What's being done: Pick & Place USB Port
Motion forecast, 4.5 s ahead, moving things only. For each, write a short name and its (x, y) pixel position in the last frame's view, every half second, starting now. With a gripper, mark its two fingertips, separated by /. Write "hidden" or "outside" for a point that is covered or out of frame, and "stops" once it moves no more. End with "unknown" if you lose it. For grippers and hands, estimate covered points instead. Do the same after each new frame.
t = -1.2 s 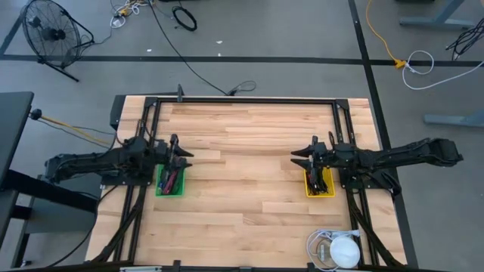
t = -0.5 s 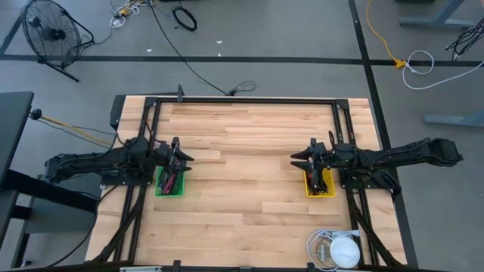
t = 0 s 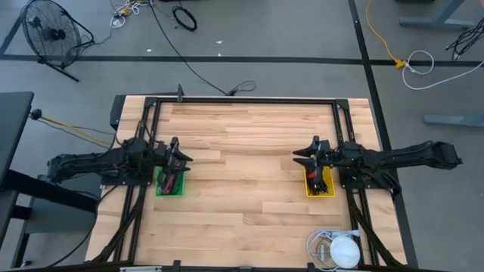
robot's left gripper: (194, 161)/(191, 169) (187, 162)/(183, 171) stops
robot's right gripper: (292, 160)/(292, 154) (313, 148)/(311, 142) (324, 144)/(322, 137) (321, 145)/(320, 138) (303, 159)/(303, 152) stops

